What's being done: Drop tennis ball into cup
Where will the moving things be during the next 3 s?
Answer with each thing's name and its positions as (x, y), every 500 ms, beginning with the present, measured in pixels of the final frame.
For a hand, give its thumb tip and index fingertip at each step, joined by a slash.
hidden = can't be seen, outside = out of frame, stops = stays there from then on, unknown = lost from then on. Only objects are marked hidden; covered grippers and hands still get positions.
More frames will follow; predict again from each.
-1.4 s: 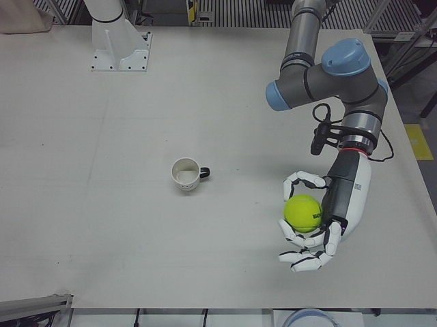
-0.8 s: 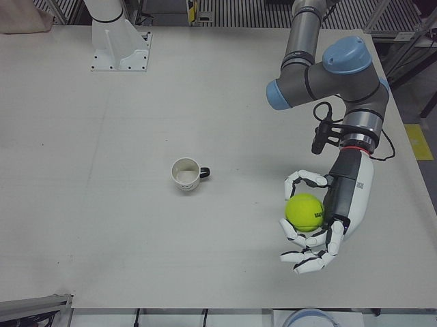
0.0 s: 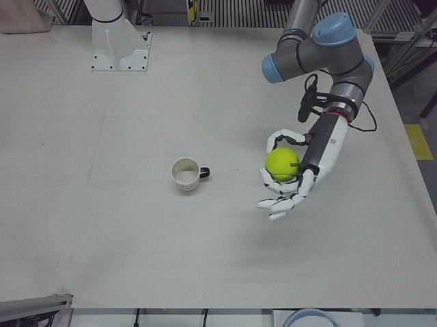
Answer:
yellow tennis ball: (283, 164) (241, 165) (200, 165) (185, 166) (181, 166) (184, 170) (187, 174)
five-fingered robot hand: (269, 153)/(262, 170) (232, 154)/(223, 168) (195, 154)/(185, 166) (179, 154)/(169, 181) (177, 154)/(169, 204) (212, 160)/(226, 230) (247, 165)/(283, 256)

